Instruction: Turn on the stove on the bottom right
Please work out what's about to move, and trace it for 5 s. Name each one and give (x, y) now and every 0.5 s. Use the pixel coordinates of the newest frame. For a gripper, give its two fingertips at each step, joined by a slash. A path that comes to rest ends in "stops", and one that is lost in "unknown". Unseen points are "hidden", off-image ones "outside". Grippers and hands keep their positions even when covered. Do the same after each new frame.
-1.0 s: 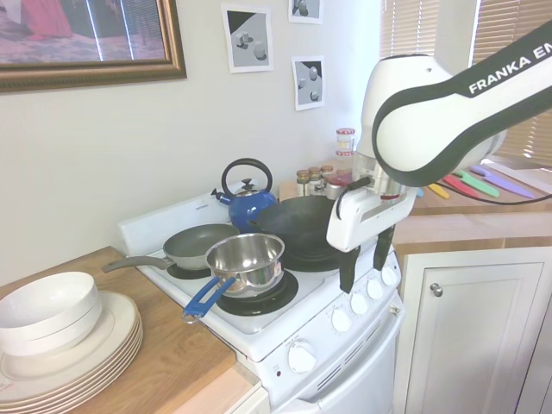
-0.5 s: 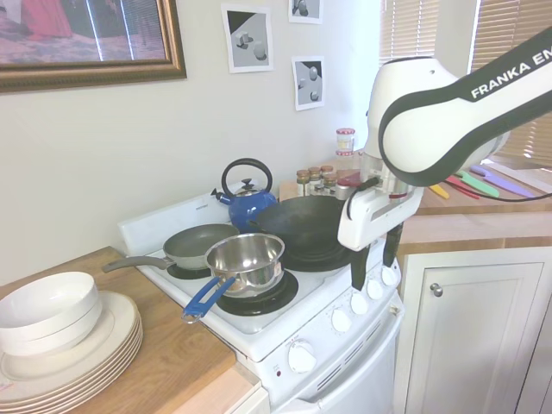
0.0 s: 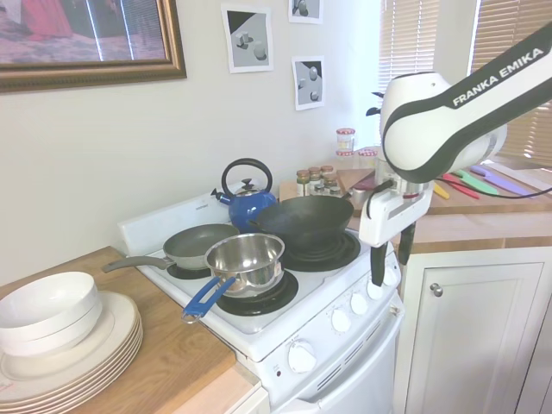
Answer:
robot gripper: (378, 285)/(403, 265) (385, 279)/(407, 260) (386, 284)/(405, 268) (388, 288)/(403, 275) (394, 281)/(403, 275) (399, 277)/(403, 276) (399, 276)/(403, 274) (397, 274)/(401, 272) (396, 272)/(399, 270) (392, 269)/(396, 268) (389, 270)/(393, 268)

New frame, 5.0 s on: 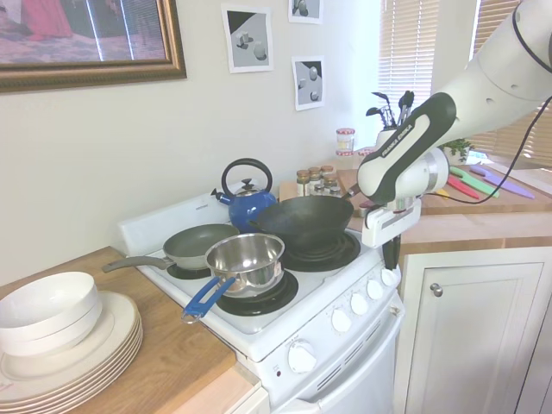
robot gripper: (389, 270)/(393, 268) (387, 274)/(391, 272) (385, 275)/(390, 275) (385, 278)/(389, 277) (388, 285)/(391, 284) (389, 290)/(392, 288) (395, 288)/(397, 287) (400, 280)/(403, 279) (397, 276)/(404, 271) (391, 273)/(404, 264) (386, 271)/(404, 257)

